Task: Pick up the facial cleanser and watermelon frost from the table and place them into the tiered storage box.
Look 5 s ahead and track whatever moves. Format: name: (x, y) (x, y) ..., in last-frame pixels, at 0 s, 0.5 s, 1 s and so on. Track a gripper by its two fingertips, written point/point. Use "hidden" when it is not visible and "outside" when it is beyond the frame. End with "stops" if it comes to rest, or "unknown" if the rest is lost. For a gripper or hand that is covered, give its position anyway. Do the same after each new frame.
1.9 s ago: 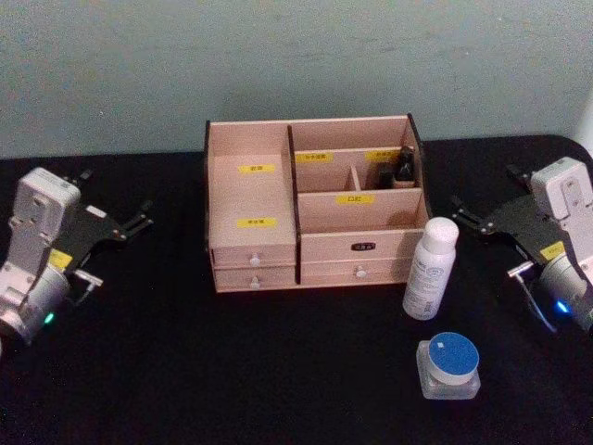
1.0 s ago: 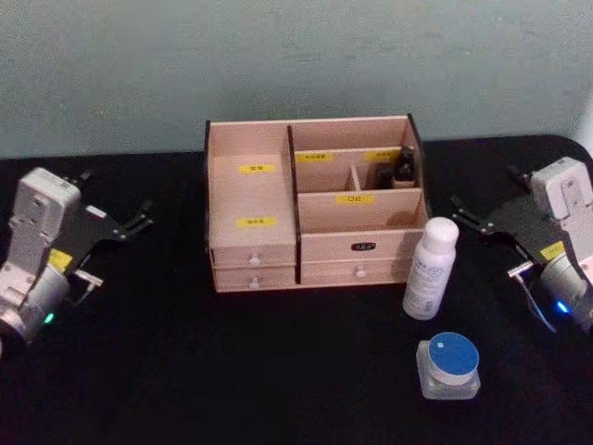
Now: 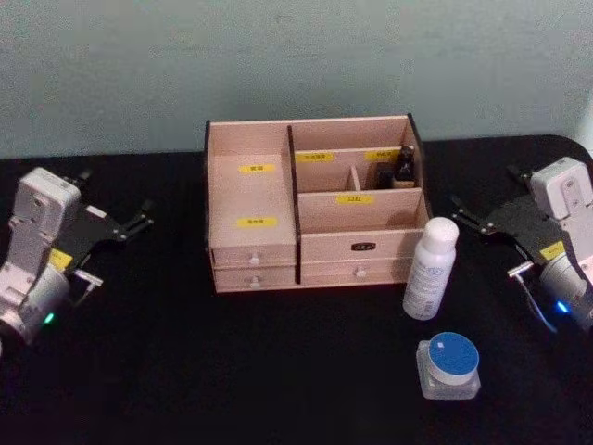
white spray bottle: (430, 269) (430, 269) (430, 269) (430, 269) (430, 269) (430, 269) (430, 269) (430, 269) (430, 269) (430, 269) (427, 231)
robot's right gripper: (457, 199)/(510, 169) (461, 201)/(515, 171) (484, 239)/(540, 208) (475, 287)/(526, 251) (435, 287)/(483, 255) (417, 279)/(464, 251) (409, 277)/(455, 250) (410, 275)/(453, 251) (417, 271)/(445, 255) (417, 270)/(445, 255) (416, 234)/(445, 215)

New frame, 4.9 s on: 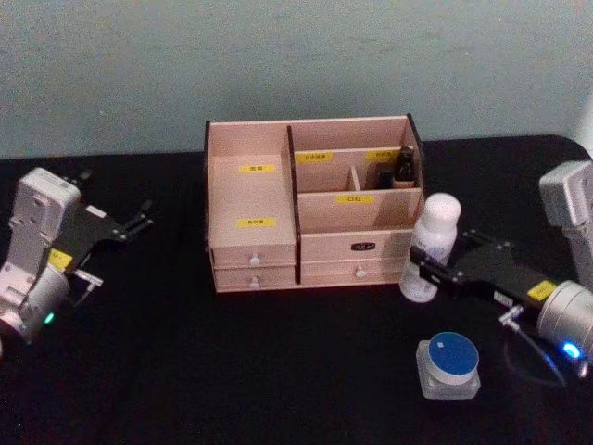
white spray bottle: (430, 248) (416, 160) (377, 134) (358, 130) (341, 129) (336, 142) (335, 163) (335, 170) stops
robot's right gripper: (417, 248)/(445, 230) (400, 162)/(429, 142) (363, 137)/(390, 119) (336, 130)/(362, 112) (329, 130)/(354, 113) (323, 144)/(347, 127) (322, 164)/(346, 148) (322, 170)/(346, 154) (315, 174)/(354, 149) (313, 169)/(354, 142) (325, 156)/(366, 124)

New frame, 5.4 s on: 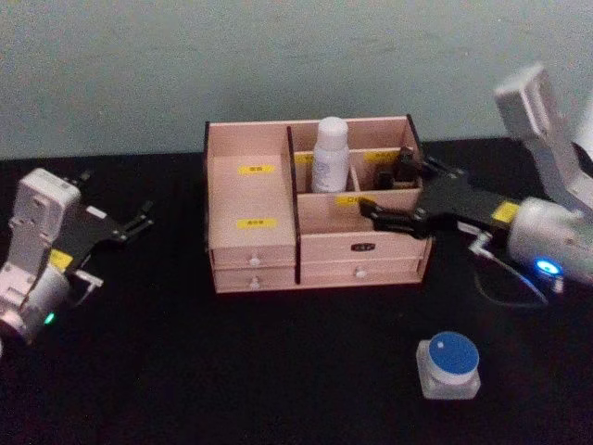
clear jar with blue lid: (448, 367) (448, 367) (448, 367) (448, 367) (448, 367) (448, 367) (448, 367) (447, 369) (446, 370) (411, 320) (377, 270)
robot's right gripper: (365, 206)/(406, 167) (408, 304)/(445, 260) (423, 343)/(459, 296) (432, 362)/(467, 314) (436, 373)/(469, 324) (434, 382)/(467, 333) (435, 384)/(468, 335) (438, 377)/(463, 339) (438, 376)/(462, 340) (432, 368)/(455, 332) (389, 296)/(414, 259)

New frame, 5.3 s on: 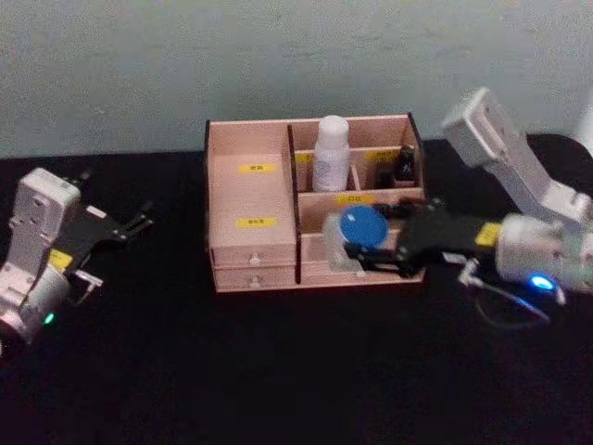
clear jar with blue lid: (357, 240) (313, 210) (269, 180) (257, 188) stops
robot's right gripper: (350, 246)/(375, 210) (287, 190)/(311, 157) (253, 176)/(276, 146) (246, 191)/(269, 162) (246, 193)/(269, 164) (244, 198)/(275, 159) (239, 192)/(271, 152) (263, 135)/(302, 90) (427, 136)/(487, 104) (479, 203)/(540, 185) (469, 223)/(526, 207)

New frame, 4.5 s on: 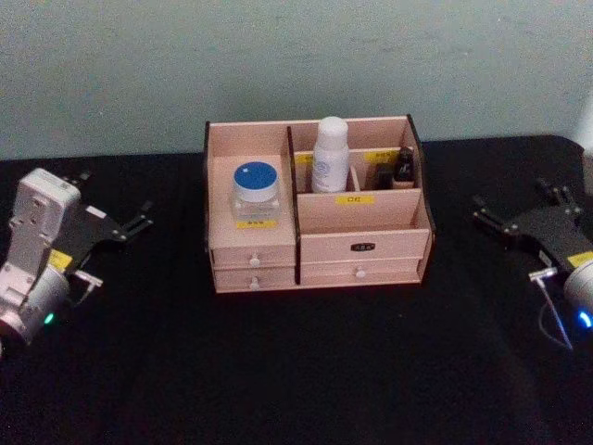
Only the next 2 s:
robot's right gripper: (479, 203)/(540, 185) (469, 223)/(526, 207) stops

